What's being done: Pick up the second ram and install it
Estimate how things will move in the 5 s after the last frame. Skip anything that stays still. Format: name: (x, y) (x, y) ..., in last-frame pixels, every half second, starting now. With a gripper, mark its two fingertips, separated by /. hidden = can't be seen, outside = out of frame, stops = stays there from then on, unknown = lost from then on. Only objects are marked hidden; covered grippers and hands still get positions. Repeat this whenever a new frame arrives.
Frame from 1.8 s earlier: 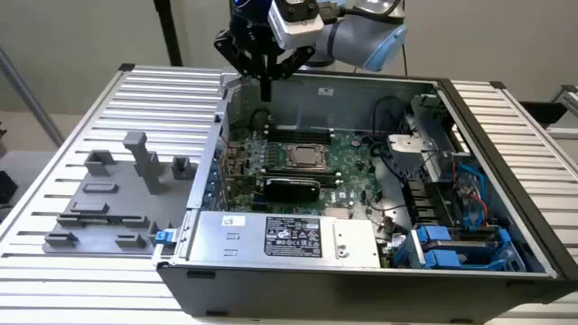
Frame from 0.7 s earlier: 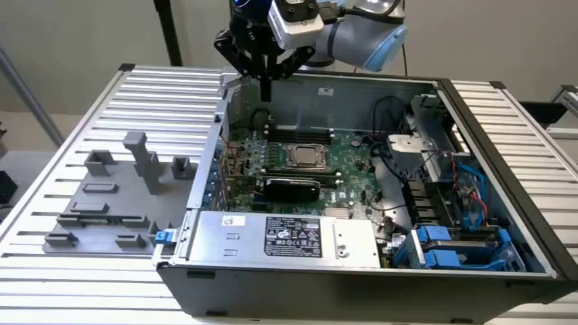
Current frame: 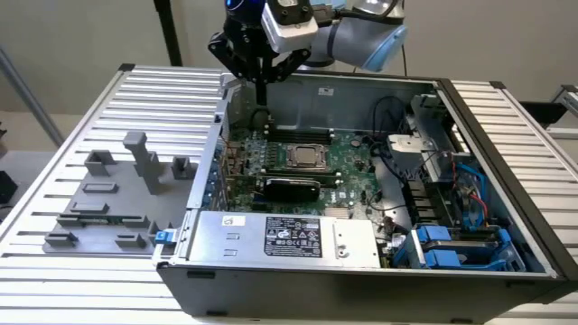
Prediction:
gripper: (263, 102)/(263, 102) (248, 107)/(248, 107) (232, 111)/(232, 111) (215, 114)/(215, 114) (197, 117)/(197, 117) (180, 120)/(180, 120) (163, 123)/(163, 123) (146, 127)/(146, 127) (131, 131)/(131, 131) (115, 135)/(115, 135) (101, 139)/(101, 139)

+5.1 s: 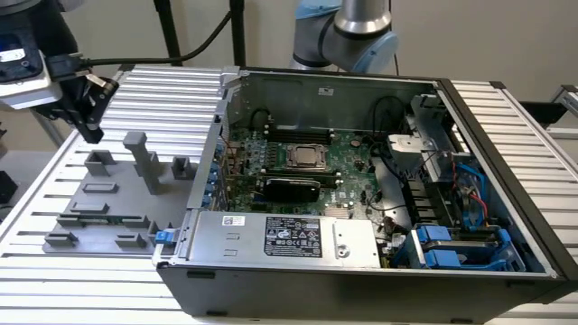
gripper: (98, 140)/(98, 140) (86, 144)/(86, 144) (81, 147)/(81, 147) (79, 148)/(79, 148) stops

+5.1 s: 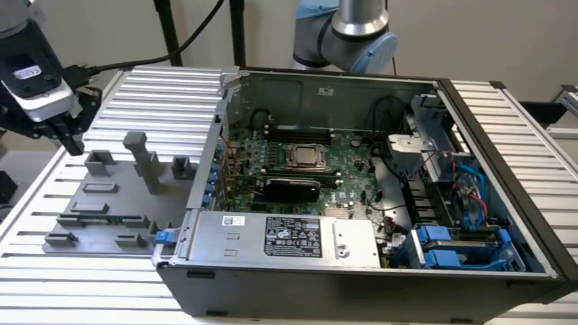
gripper: (80, 152)/(80, 152) (80, 153)/(80, 153) (80, 155)/(80, 155) (81, 156)/(81, 156) (81, 158)/(81, 158) (82, 160)/(82, 160) (82, 161)/(82, 161) (82, 163)/(82, 163) (83, 165)/(83, 165) stops

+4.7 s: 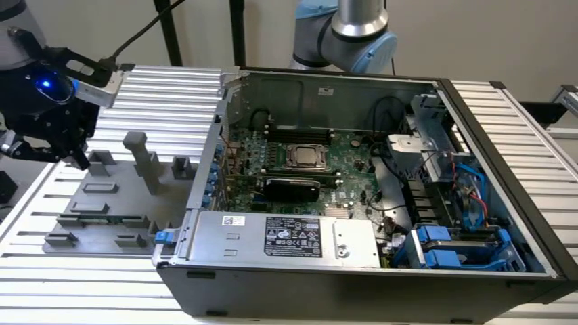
gripper: (84, 167)/(84, 167) (84, 168)/(84, 168) (85, 170)/(85, 170) (87, 171)/(87, 171) (88, 173)/(88, 173) (89, 175)/(89, 175) (92, 180)/(92, 180) (92, 183)/(92, 183) (92, 185)/(92, 185) (101, 160)/(75, 204) (103, 163)/(78, 207)

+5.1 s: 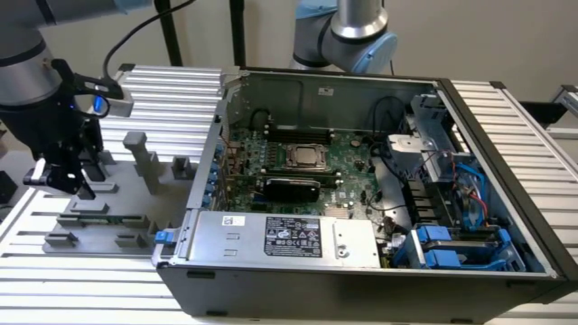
gripper: (103, 164)/(78, 208) (105, 168)/(81, 212) (107, 173)/(83, 217) (109, 177)/(86, 220) (111, 180)/(89, 223) (113, 183)/(91, 227) (115, 187)/(93, 230) (115, 191)/(93, 234) (114, 193)/(93, 236) stops

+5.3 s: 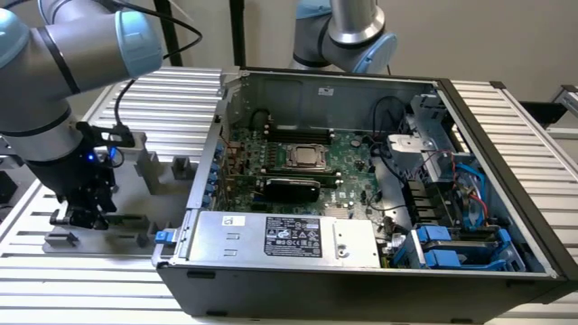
gripper: (114, 196)/(94, 239) (114, 196)/(93, 239) (113, 196)/(94, 239) (113, 196)/(94, 239) (113, 195)/(93, 238) (113, 195)/(93, 238) (114, 195)/(94, 238) (114, 195)/(95, 238) (108, 219)/(108, 219) stops

